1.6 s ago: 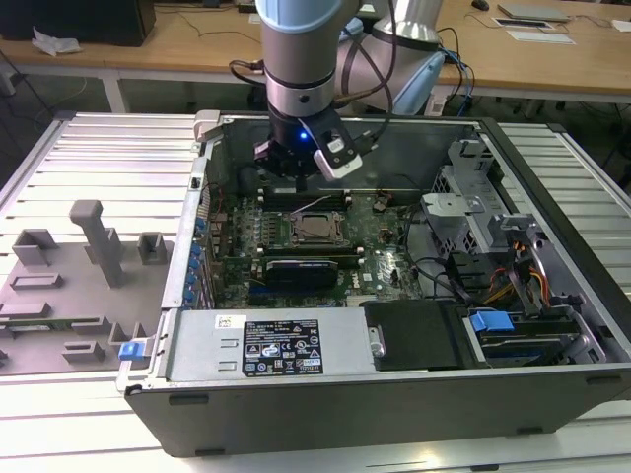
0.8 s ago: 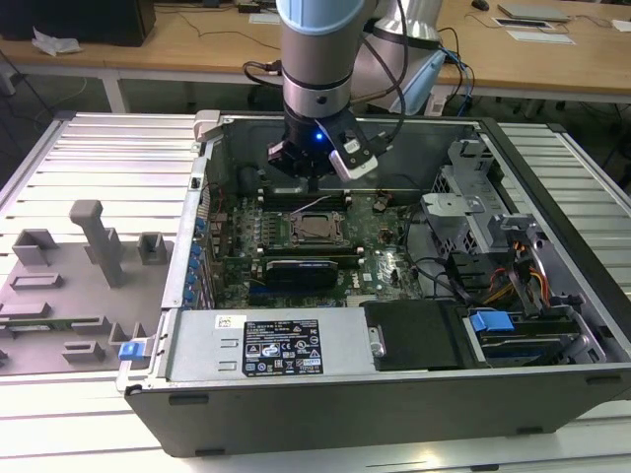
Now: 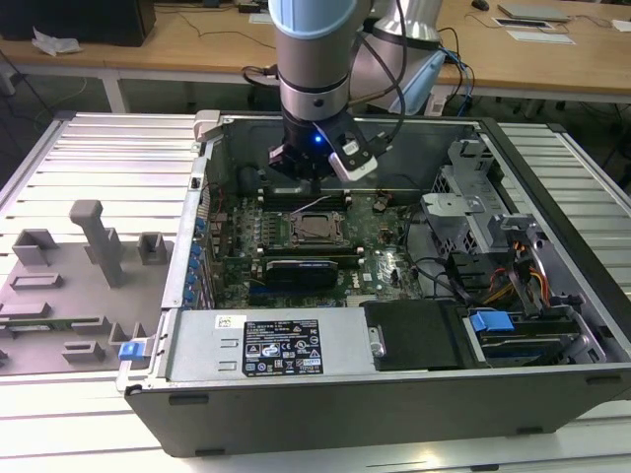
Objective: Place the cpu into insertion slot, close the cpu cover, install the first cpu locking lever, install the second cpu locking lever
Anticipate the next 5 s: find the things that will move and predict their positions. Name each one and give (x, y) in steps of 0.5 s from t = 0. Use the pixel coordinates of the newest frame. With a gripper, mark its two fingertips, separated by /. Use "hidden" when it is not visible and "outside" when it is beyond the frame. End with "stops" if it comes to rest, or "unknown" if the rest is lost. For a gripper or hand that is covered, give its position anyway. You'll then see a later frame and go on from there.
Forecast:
gripper: (316, 190)/(315, 190) (320, 193)/(319, 193) (320, 198)/(320, 198) (320, 198)/(320, 198) (320, 197)/(319, 197) (320, 197)/(319, 197) (319, 197)/(319, 197) (320, 197)/(320, 197) stops

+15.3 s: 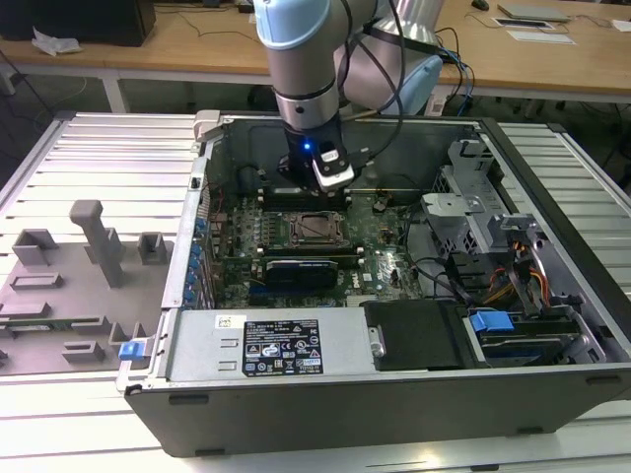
gripper: (327, 204)/(326, 204) (327, 204)/(327, 204) (323, 205)/(323, 205) (319, 209)/(319, 209) (320, 216)/(319, 216) (321, 225)/(320, 225) (321, 224)/(320, 224) (321, 219)/(321, 219) stops

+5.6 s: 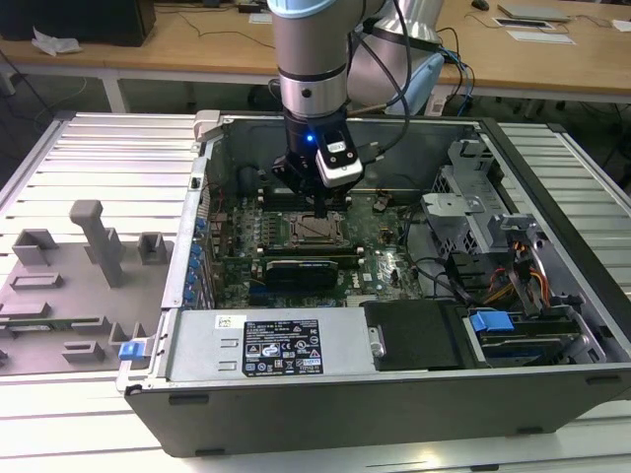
metal CPU locking lever: (314, 232) (314, 232) (314, 232) (314, 232) (314, 232) (315, 233) (316, 235) (317, 237) (317, 239) (316, 242) (315, 244)
gripper: (322, 215)/(321, 214) (322, 219)/(322, 219) (323, 226)/(323, 225) (324, 233)/(324, 233) (320, 234)/(320, 234) (312, 235)/(312, 235) (312, 236)/(311, 236) (310, 238)/(309, 238) (305, 239)/(304, 239) (302, 242)/(302, 242) (299, 245)/(298, 245)

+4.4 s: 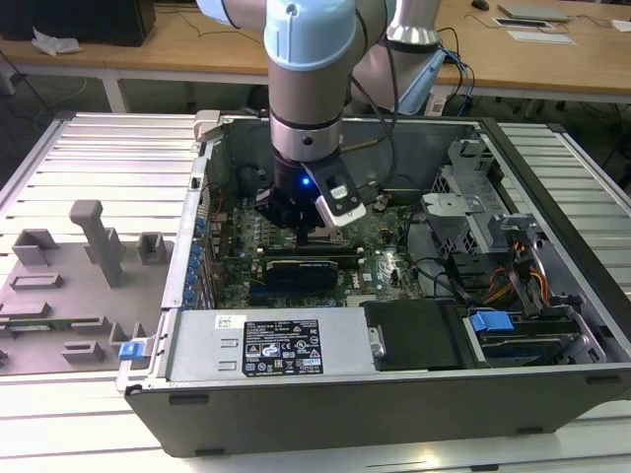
gripper: (303, 242)/(303, 242) (299, 245)/(299, 245) (296, 245)/(296, 245) stops

